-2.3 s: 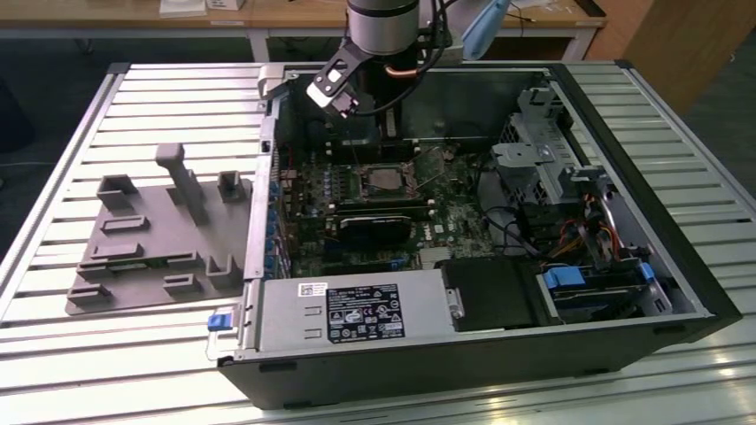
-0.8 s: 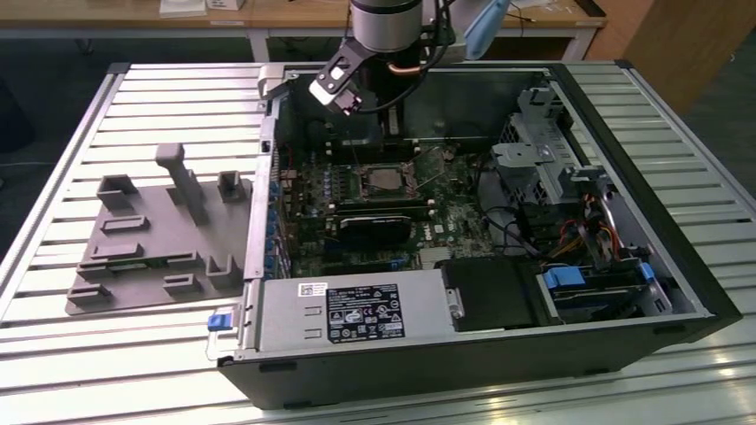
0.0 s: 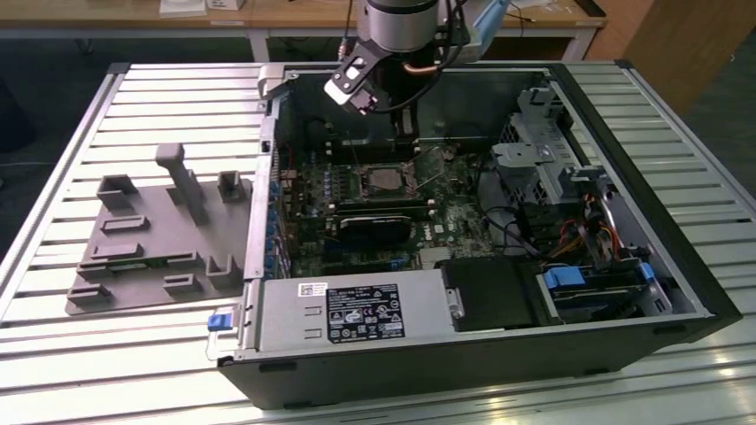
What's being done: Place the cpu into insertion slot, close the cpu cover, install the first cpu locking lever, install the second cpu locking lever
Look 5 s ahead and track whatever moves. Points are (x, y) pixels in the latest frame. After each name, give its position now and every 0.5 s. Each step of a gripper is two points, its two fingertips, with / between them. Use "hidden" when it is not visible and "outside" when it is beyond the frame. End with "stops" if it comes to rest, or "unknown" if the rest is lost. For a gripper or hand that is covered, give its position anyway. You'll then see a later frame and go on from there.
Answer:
gripper: (401, 158)/(401, 158) (409, 157)/(409, 157) (416, 157)/(416, 157) (423, 157)/(423, 156) (432, 156)/(432, 156) (440, 156)/(440, 155) (446, 155)/(446, 155) (450, 156)/(450, 155) (452, 157)/(452, 157) stops

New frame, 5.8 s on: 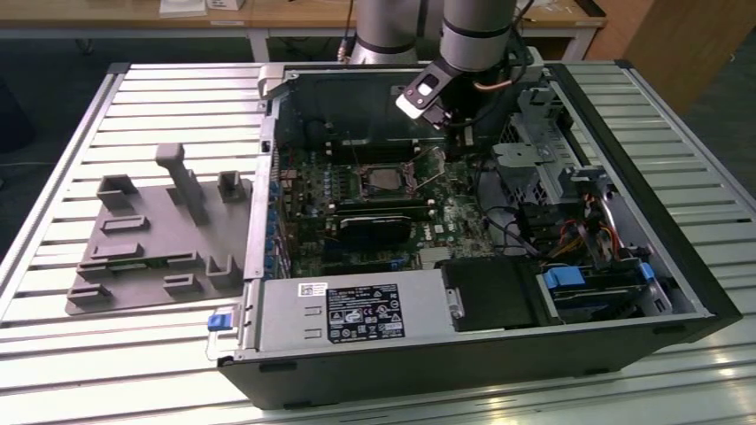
metal cpu socket cover: (428, 169) (428, 169) (428, 169) (427, 169) (426, 168) (424, 167) (421, 166) (417, 165) (412, 164) (395, 171) (386, 178)
gripper: (450, 166)/(450, 166) (450, 167)/(450, 167) (450, 167)/(450, 167) (446, 167)/(446, 167) (440, 168)/(440, 168) (438, 168)/(438, 168) (437, 168)/(437, 168) (430, 168)/(430, 168) (422, 169)/(422, 169) (414, 169)/(414, 169) (411, 170)/(410, 169)

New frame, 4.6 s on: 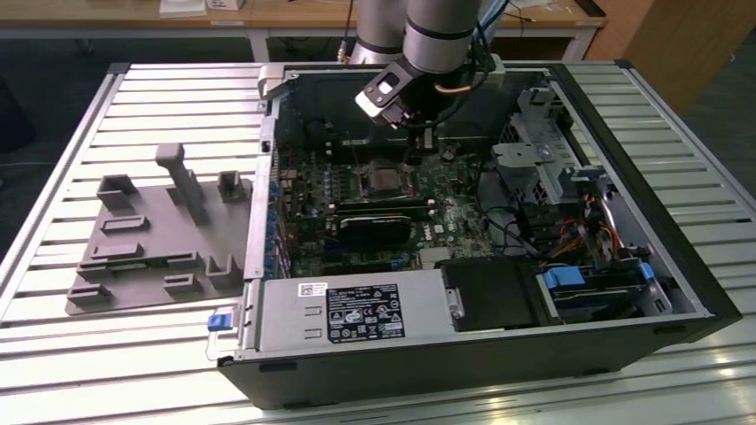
gripper: (412, 169)/(412, 169) (411, 170)/(410, 169) (409, 170)/(409, 170) (404, 172)/(404, 171) (398, 173)/(398, 173) (391, 174)/(391, 174) stops

